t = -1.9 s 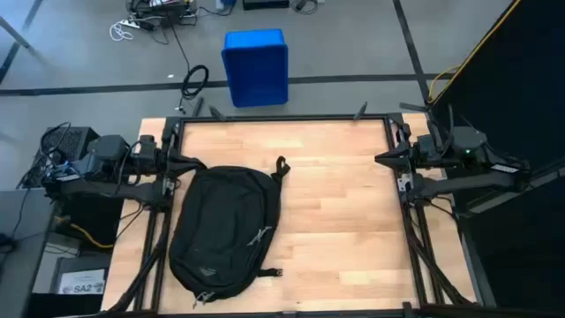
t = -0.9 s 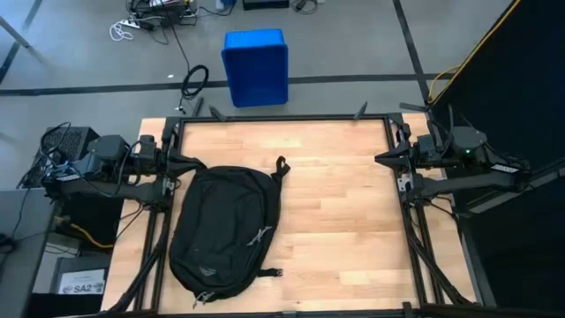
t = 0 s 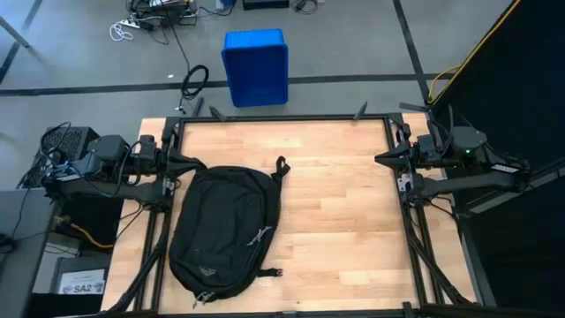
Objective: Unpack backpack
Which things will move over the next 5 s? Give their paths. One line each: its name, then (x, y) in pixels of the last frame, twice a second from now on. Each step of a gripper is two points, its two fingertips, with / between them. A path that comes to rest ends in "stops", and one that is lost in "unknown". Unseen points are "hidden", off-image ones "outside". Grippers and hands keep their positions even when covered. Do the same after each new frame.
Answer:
robot's right gripper: (373, 160)/(373, 160) (373, 160)/(373, 160) (373, 160)/(373, 160) (373, 160)/(373, 160) (373, 160)/(373, 160) (373, 160)/(373, 160) (373, 160)/(373, 160) (382, 148)/(382, 148) (410, 119)/(410, 118) (335, 121)/(336, 119) (276, 151)/(277, 146)

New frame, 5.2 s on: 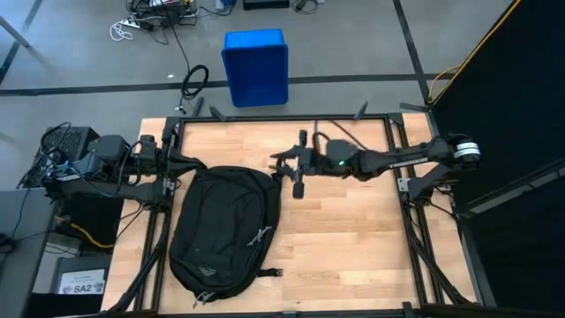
black backpack: (226, 231) (226, 231) (227, 230) (234, 225) (246, 214) (260, 197) (266, 191) stops
robot's left gripper: (203, 163)/(203, 163) (203, 163)/(203, 163) (203, 163)/(203, 163) (202, 161)/(202, 161) (202, 161)/(202, 161) (202, 161)/(202, 161) (202, 161)/(202, 161) (201, 161)/(201, 161) (201, 159)/(201, 159) (212, 166)/(212, 166) (227, 171)/(227, 171)
robot's right gripper: (269, 167)/(269, 159) (265, 195)/(266, 182) (270, 199)/(273, 184) (274, 183)/(275, 182) (282, 169)/(282, 169) (295, 144)/(295, 144) (299, 150)/(300, 147) (298, 155)/(302, 146) (283, 221)/(283, 211) (283, 231)/(283, 219) (285, 248)/(283, 233)

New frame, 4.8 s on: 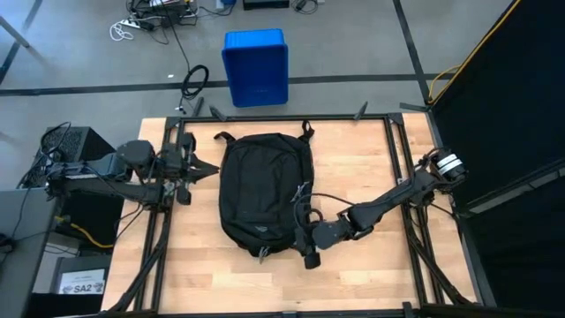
black backpack: (266, 192) (266, 192) (265, 178) (264, 176) (264, 174) (264, 174) (270, 178) (276, 178) stops
robot's left gripper: (221, 169)/(221, 169) (232, 174)/(232, 174) (236, 174)/(236, 174) (254, 179)/(254, 179) (257, 190)/(256, 199) (263, 201)/(261, 215) (271, 208)/(270, 217) (282, 207)/(282, 208) (284, 203)/(284, 203) stops
robot's right gripper: (285, 245)/(283, 230) (284, 240)/(283, 227) (295, 214)/(295, 213) (297, 204)/(297, 204) (297, 203)/(297, 203) (296, 204)/(296, 203) (297, 210)/(297, 208) (302, 233)/(303, 226) (306, 225)/(308, 216) (307, 226)/(310, 218) (309, 226)/(310, 223)

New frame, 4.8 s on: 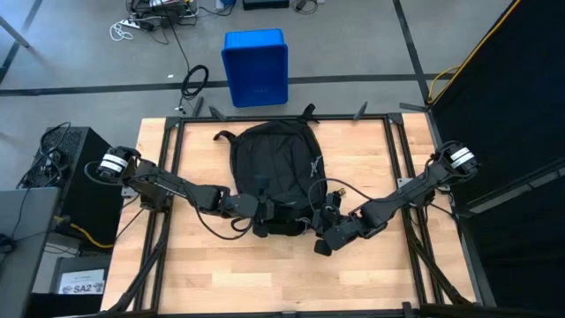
robot's left gripper: (284, 203)/(284, 203) (284, 203)/(284, 203) (284, 203)/(284, 203) (287, 200)/(287, 207) (290, 213)/(288, 226) (294, 214)/(293, 227) (304, 220)/(302, 233) (306, 217)/(306, 222) (305, 220)/(305, 220) (307, 218)/(307, 218) (305, 223)/(305, 223)
robot's right gripper: (308, 225)/(309, 219) (310, 229)/(310, 229) (310, 229)/(310, 229) (300, 225)/(300, 225) (299, 223)/(299, 223) (300, 223)/(300, 223) (300, 224)/(300, 224) (300, 224)/(300, 224) (303, 229)/(302, 227) (304, 232)/(305, 217) (302, 215)/(303, 207)

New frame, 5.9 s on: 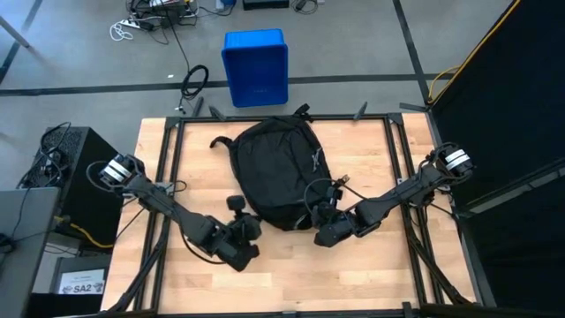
robot's left gripper: (263, 217)/(263, 217) (284, 227)/(285, 228) (287, 218)/(288, 229) (281, 216)/(283, 226) (280, 218)/(283, 228) (284, 208)/(287, 218) (286, 216)/(287, 217) (275, 227)/(275, 227) (243, 214)/(243, 214) (252, 220)/(252, 220) (264, 226)/(264, 226)
robot's right gripper: (312, 211)/(312, 211) (309, 210)/(309, 210) (304, 209)/(304, 209) (304, 209)/(304, 209) (304, 208)/(304, 208) (304, 209)/(304, 209) (304, 208)/(304, 208) (312, 207)/(312, 207) (325, 211)/(325, 211) (315, 216)/(315, 214) (288, 232)/(288, 222)

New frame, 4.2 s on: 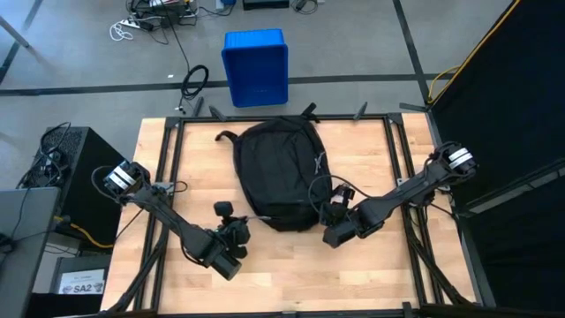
black backpack: (282, 173) (282, 174) (282, 174) (282, 174) (282, 173) (287, 177) (291, 180) stops
robot's left gripper: (248, 218)/(248, 218) (256, 223)/(256, 223) (267, 227)/(267, 227) (269, 226)/(269, 226) (272, 227)/(272, 227) (272, 226)/(272, 226) (247, 210)/(247, 210) (228, 199)/(228, 199) (241, 203)/(241, 203) (273, 212)/(274, 218) (286, 204)/(288, 213)
robot's right gripper: (326, 212)/(326, 212) (297, 228)/(297, 223) (288, 222)/(288, 209) (286, 206)/(289, 194) (286, 202)/(288, 192) (295, 194)/(295, 194) (308, 204)/(308, 204) (310, 205)/(310, 205) (306, 203)/(306, 203) (300, 203)/(300, 203) (293, 202)/(293, 202)

